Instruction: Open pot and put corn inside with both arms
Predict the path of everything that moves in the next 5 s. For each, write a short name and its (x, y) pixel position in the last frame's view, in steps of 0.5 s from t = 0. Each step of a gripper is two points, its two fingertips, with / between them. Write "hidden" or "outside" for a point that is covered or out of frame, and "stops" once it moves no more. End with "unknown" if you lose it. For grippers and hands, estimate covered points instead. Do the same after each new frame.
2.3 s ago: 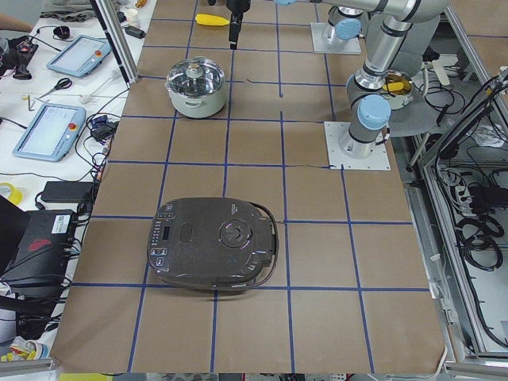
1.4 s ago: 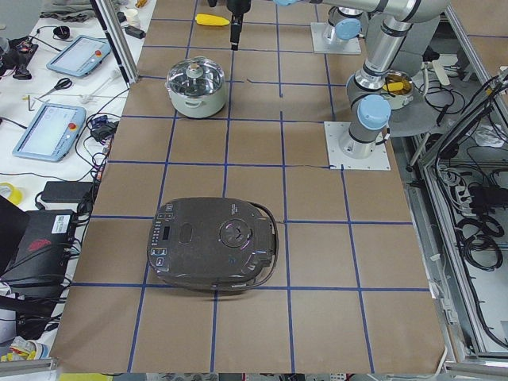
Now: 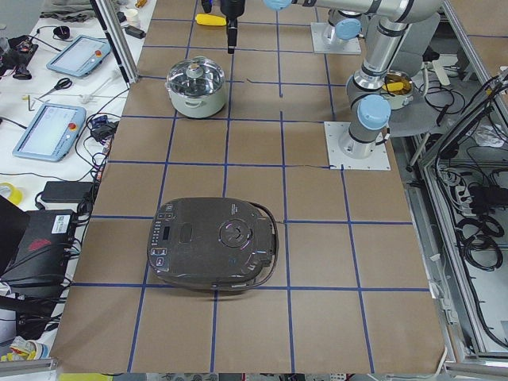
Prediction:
glass pot lid: (195, 76) (195, 76) (195, 76) (195, 76) (195, 76) (195, 76) (195, 76) (195, 76) (195, 81) (196, 99) (199, 118)
right gripper: (231, 54)/(231, 48) (222, 57)/(222, 51) (212, 60)/(213, 55) (204, 64)/(204, 59) (195, 69)/(195, 63) (192, 73)/(193, 67) (193, 78)/(194, 71) (193, 75)/(194, 71) (194, 79)/(194, 75) (194, 97)/(194, 93) (196, 116)/(196, 111)

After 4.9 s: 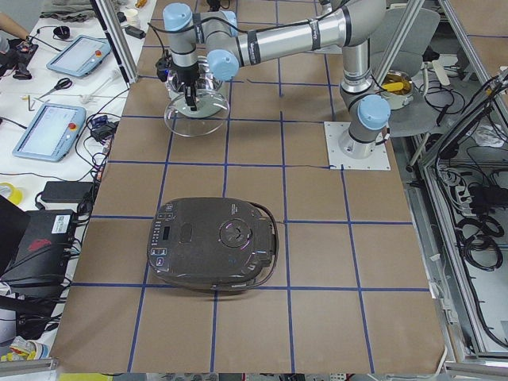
glass pot lid: (197, 113) (206, 130) (215, 148) (223, 163) stops
yellow corn cob: hidden hidden hidden (191, 20) (196, 51) (194, 61) (193, 72) (197, 85) stops
right gripper: (194, 110)/(194, 106) (203, 128)/(203, 123) (212, 146)/(213, 141) (220, 162)/(221, 157) (221, 164)/(221, 158) (222, 164)/(222, 158) (222, 165)/(222, 158) (219, 159)/(219, 150) (213, 116)/(213, 109) (209, 73)/(209, 67) (216, 55)/(216, 49)
left gripper: outside outside outside (192, 27)/(193, 21) (197, 57)/(197, 51) (195, 67)/(195, 61) (192, 72)/(193, 66) (193, 59)/(193, 53) (198, 30)/(198, 25) outside outside

